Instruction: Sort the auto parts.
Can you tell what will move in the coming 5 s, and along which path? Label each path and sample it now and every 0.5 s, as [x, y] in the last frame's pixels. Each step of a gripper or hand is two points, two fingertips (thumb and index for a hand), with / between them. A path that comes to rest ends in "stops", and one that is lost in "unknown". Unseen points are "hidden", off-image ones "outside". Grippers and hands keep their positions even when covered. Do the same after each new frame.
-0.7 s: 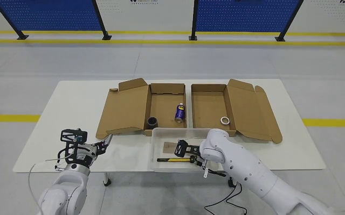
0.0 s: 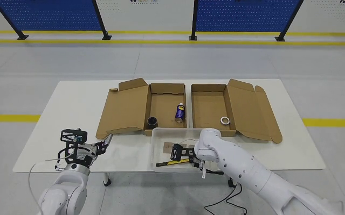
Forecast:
yellow and black hammer: [180, 162] [180, 160] [180, 159] [179, 156] [174, 151] [171, 142] [178, 121] [194, 101] [199, 106] [204, 111] [205, 112]
hand on the right: [190, 161]/[184, 155] [190, 160]/[185, 155] [190, 160]/[185, 155] [188, 158]/[184, 153] [185, 153]/[182, 149] [181, 145]/[178, 144] [184, 127]/[182, 131] [196, 107]/[193, 110] [203, 105]/[197, 106] [210, 103]/[200, 102] [228, 106]/[211, 107]
robot's right gripper: [194, 166]/[196, 151] [192, 164]/[194, 149] [192, 163]/[193, 151] [192, 159]/[193, 151] [187, 155]/[188, 147] [182, 149]/[185, 142] [178, 134]/[181, 128] [206, 101]/[212, 100] [211, 104]/[217, 105] [203, 105]/[223, 109] [218, 102]/[241, 103]

